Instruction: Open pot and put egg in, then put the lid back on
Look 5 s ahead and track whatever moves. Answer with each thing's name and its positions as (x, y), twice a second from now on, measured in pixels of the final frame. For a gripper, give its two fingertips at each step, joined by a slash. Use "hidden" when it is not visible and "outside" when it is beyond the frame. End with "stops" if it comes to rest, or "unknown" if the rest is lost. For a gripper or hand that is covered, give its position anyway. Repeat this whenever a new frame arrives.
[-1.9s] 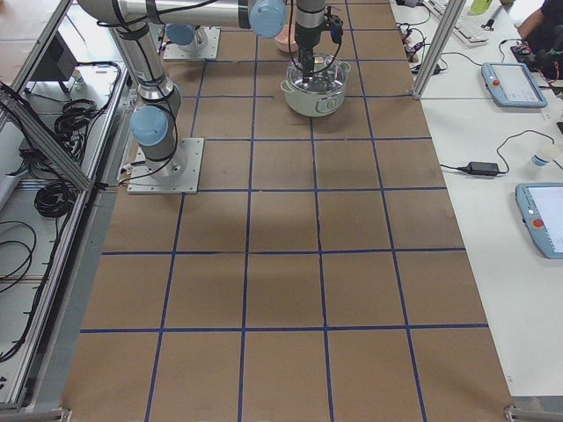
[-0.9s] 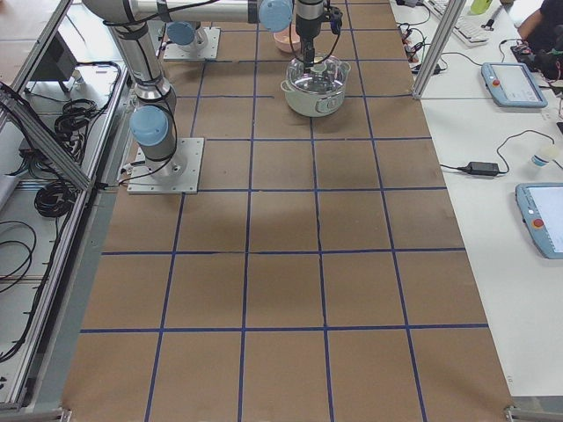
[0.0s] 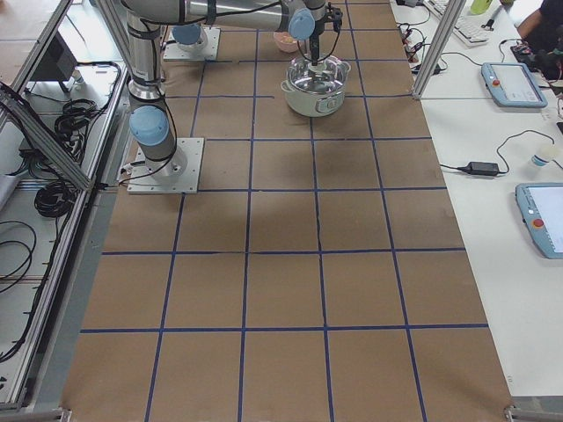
glass pot lid: (317, 74) (317, 74) (317, 73) (321, 73) (326, 74) (326, 83) (324, 97) stops
robot's left gripper: outside/(295, 0) (288, 6)/(298, 16) (284, 17)/(297, 25) (285, 27)/(299, 34) (285, 29)/(299, 36) (282, 33)/(295, 40) (281, 34)/(294, 42) (281, 35)/(294, 42) (282, 35)/(294, 43) (283, 37)/(293, 45) (285, 40)/(292, 45)
robot's right gripper: (313, 49)/(315, 66) (316, 54)/(318, 69) (317, 58)/(319, 68) (322, 51)/(324, 60) (329, 51)/(331, 61) (330, 68)/(333, 78) (326, 82)/(330, 93) stops

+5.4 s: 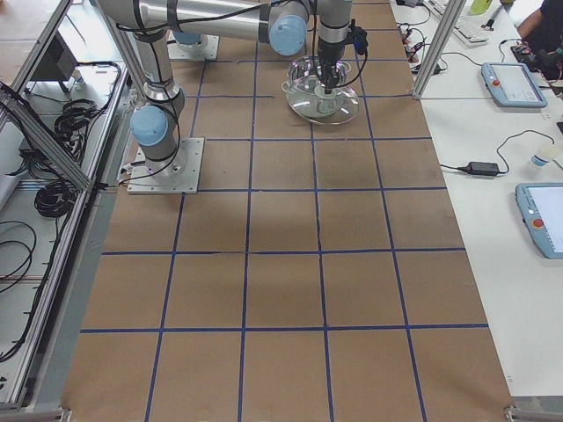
glass pot lid: (324, 98) (323, 98) (323, 97) (322, 97) (322, 98) (321, 99) (321, 102) (322, 104) (322, 98) (321, 81) (321, 67)
robot's left gripper: (286, 40)/(292, 45) (290, 35)/(296, 39) (293, 25)/(298, 29) (300, 17)/(305, 22) (307, 23)/(311, 28) (315, 39)/(317, 45) (315, 49)/(317, 55) (316, 50)/(317, 57) (319, 36)/(320, 46) outside/(308, 10) outside
robot's right gripper: (325, 83)/(328, 93) (325, 82)/(328, 93) (324, 80)/(327, 91) (322, 80)/(326, 90) (322, 81)/(326, 92) (322, 82)/(326, 93) (323, 83)/(326, 93) (323, 87)/(327, 98) (322, 88)/(325, 99) (319, 66)/(321, 76) (324, 49)/(326, 59)

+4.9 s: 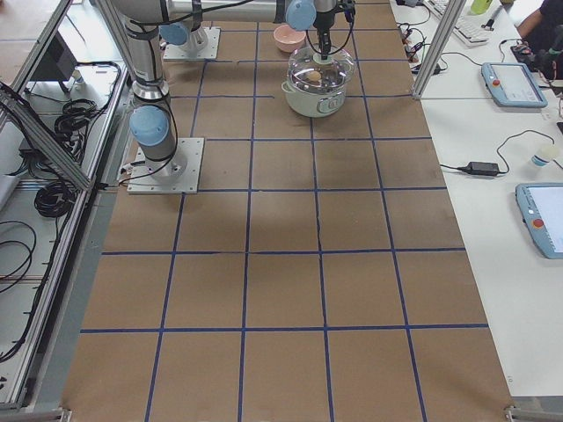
robot's right gripper: (323, 50)/(325, 59) (326, 49)/(328, 58) (320, 50)/(323, 59) (318, 54)/(320, 63) (316, 56)/(319, 64) (318, 55)/(322, 64) (318, 56)/(322, 65) (321, 55)/(324, 64) (321, 53)/(325, 65) (332, 51)/(336, 64) (332, 53)/(334, 72)

